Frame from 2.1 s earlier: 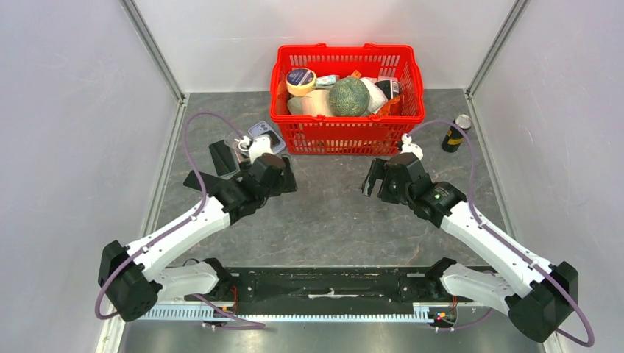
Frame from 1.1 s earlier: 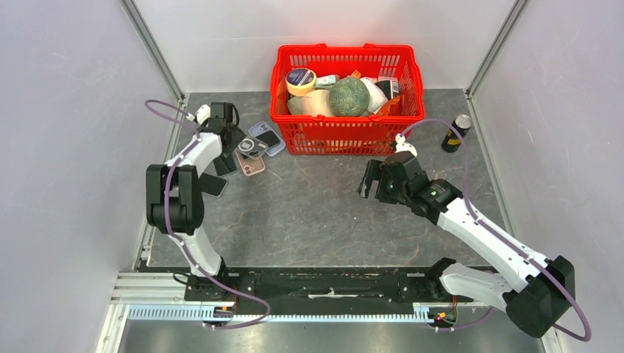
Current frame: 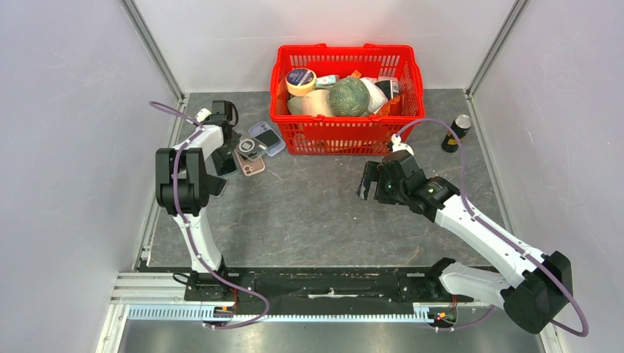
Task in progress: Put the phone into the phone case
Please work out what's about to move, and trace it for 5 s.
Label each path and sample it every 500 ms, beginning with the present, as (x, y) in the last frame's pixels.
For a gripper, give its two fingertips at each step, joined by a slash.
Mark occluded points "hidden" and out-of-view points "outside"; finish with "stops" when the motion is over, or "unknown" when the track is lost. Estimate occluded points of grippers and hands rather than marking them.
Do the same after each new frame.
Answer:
clear phone case with white ring: (251, 147) (250, 143) (286, 188) (323, 216) (333, 216) stops
robot's left gripper: (233, 147)/(233, 147) (233, 143)/(233, 143) (268, 180)/(268, 180) (313, 207)/(313, 207) (312, 205)/(327, 203) (246, 182)/(262, 167) (206, 184)/(218, 162) (200, 183)/(209, 162) (199, 189)/(208, 169) stops
robot's right gripper: (358, 191)/(384, 195) (359, 191)/(385, 194) (358, 191)/(385, 194) (358, 191)/(384, 194) (359, 194)/(385, 196) (359, 195)/(386, 197) (356, 198)/(382, 199) (353, 202)/(379, 203) stops

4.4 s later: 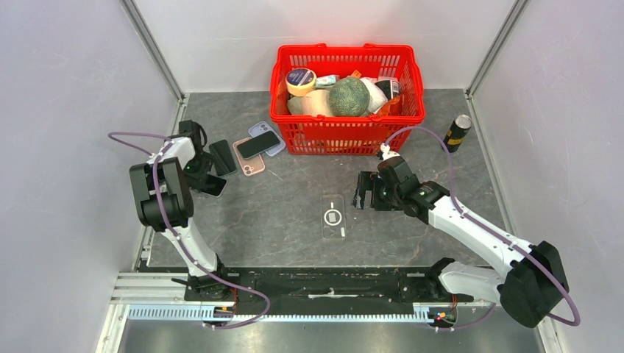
black phone: (205, 182) (205, 182) (210, 190) (235, 202) (273, 205) (291, 210) (296, 212) (297, 213) (297, 213) (315, 208) (337, 211)
robot's left gripper: (198, 191)/(208, 171) (199, 193)/(208, 173) (202, 196)/(210, 180) (225, 211)/(237, 195) (269, 208)/(284, 197) (288, 211)/(303, 202) (289, 214)/(304, 204) (290, 215)/(304, 205) (287, 217)/(303, 205) (284, 206)/(302, 194) (300, 212)/(312, 207)
robot's right gripper: (353, 202)/(378, 203) (352, 203)/(377, 203) (352, 203)/(376, 204) (350, 205)/(375, 206) (340, 209)/(360, 209) (317, 223)/(331, 222) (304, 219)/(318, 220) (299, 221)/(308, 221) (301, 221)/(301, 221) (321, 214)/(321, 214) (344, 220)/(344, 220)

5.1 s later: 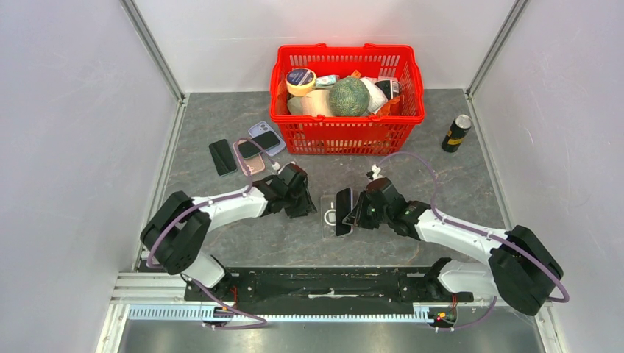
robot's left gripper: (308, 213)/(315, 210) (319, 215)/(320, 215) (320, 215)/(321, 215) (321, 215)/(321, 215) (322, 216)/(323, 216) (329, 223)/(329, 223) stops
robot's right gripper: (346, 221)/(346, 221) (340, 224)/(340, 224) (337, 225)/(337, 225) (336, 222)/(338, 223) (343, 222)/(355, 223) (350, 224)/(359, 225) (350, 229)/(356, 229) (348, 231)/(355, 231) (348, 233)/(360, 232) (353, 232)/(358, 232) (356, 234)/(356, 234)

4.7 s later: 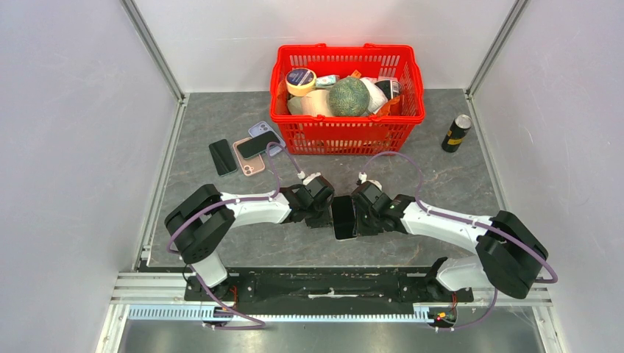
black phone: (343, 217) (344, 217) (344, 216) (344, 216) (344, 218) (344, 224) (343, 229) (343, 230) (341, 230) (333, 230) (330, 230)
clear phone case with white ring: (343, 217) (344, 217) (344, 216) (344, 216) (344, 218) (344, 224) (343, 229) (343, 230) (341, 230) (333, 230) (330, 230)
robot's left gripper: (330, 224)/(330, 224) (331, 224)/(331, 224) (330, 219)/(330, 219) (321, 208)/(322, 208) (326, 200)/(326, 200) (343, 202)/(343, 202) (353, 214)/(355, 214) (325, 218)/(331, 218) (316, 231)/(322, 231) (309, 232)/(316, 232) (304, 231)/(311, 232)
robot's right gripper: (355, 233)/(357, 233) (348, 232)/(348, 232) (350, 224)/(360, 224) (347, 222)/(365, 224) (331, 232)/(349, 233) (324, 233)/(345, 233) (356, 224)/(380, 227) (355, 231)/(374, 232) (348, 233)/(365, 232) (340, 233)/(356, 231) (333, 235)/(352, 231)

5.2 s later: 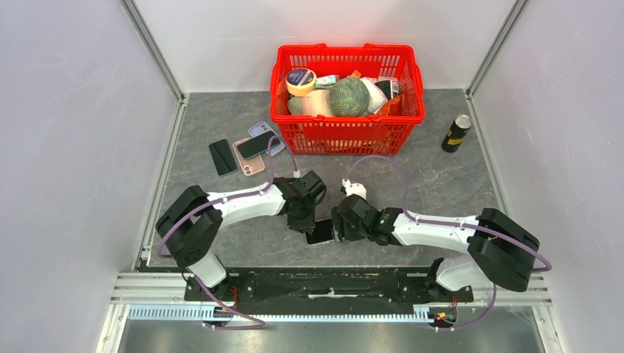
robot's left gripper: (304, 231)/(311, 232) (304, 231)/(311, 232) (304, 231)/(311, 231) (303, 231)/(311, 232) (303, 232)/(313, 232) (304, 232)/(313, 233) (304, 232)/(313, 233) (304, 229)/(312, 230) (323, 248)/(329, 249) (310, 237)/(315, 237) (293, 228)/(298, 228)
robot's right gripper: (333, 236)/(352, 232) (332, 238)/(351, 232) (342, 236)/(357, 235) (349, 235)/(360, 235) (350, 232)/(354, 232) (352, 232)/(352, 232) (351, 233)/(351, 233) (350, 215)/(356, 216) (341, 210)/(348, 210) (343, 218)/(347, 218) (341, 232)/(346, 232)

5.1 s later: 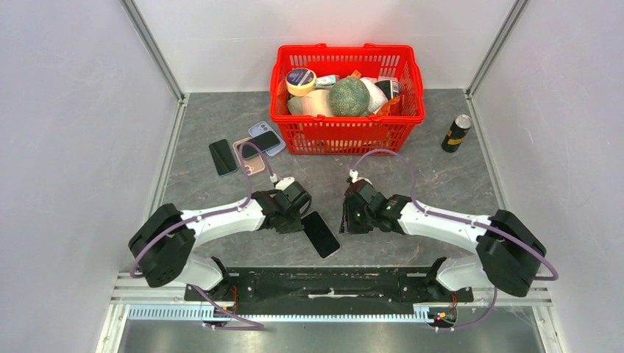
black phone: (321, 235) (321, 235) (321, 235) (321, 235) (320, 235) (320, 233) (323, 229) (327, 225) (366, 192) (374, 181) (375, 179)
clear phone case with white ring: (321, 235) (321, 235) (321, 235) (321, 235) (320, 235) (320, 233) (323, 229) (327, 225) (366, 192) (374, 181) (375, 179)
robot's left gripper: (294, 229)/(299, 228) (299, 232)/(305, 231) (299, 233)/(304, 232) (299, 233)/(304, 233) (295, 228)/(300, 227) (284, 217)/(292, 215) (281, 215)/(289, 213) (280, 214)/(288, 212) (282, 216)/(290, 213) (281, 218)/(289, 216) (276, 209)/(288, 205)
robot's right gripper: (340, 231)/(346, 231) (338, 243)/(340, 243) (337, 243)/(337, 243) (329, 243)/(329, 243) (323, 239)/(344, 231) (315, 246)/(337, 234) (311, 249)/(333, 234) (322, 233)/(340, 225) (363, 195)/(383, 195) (366, 185)/(389, 185) (366, 185)/(392, 188)

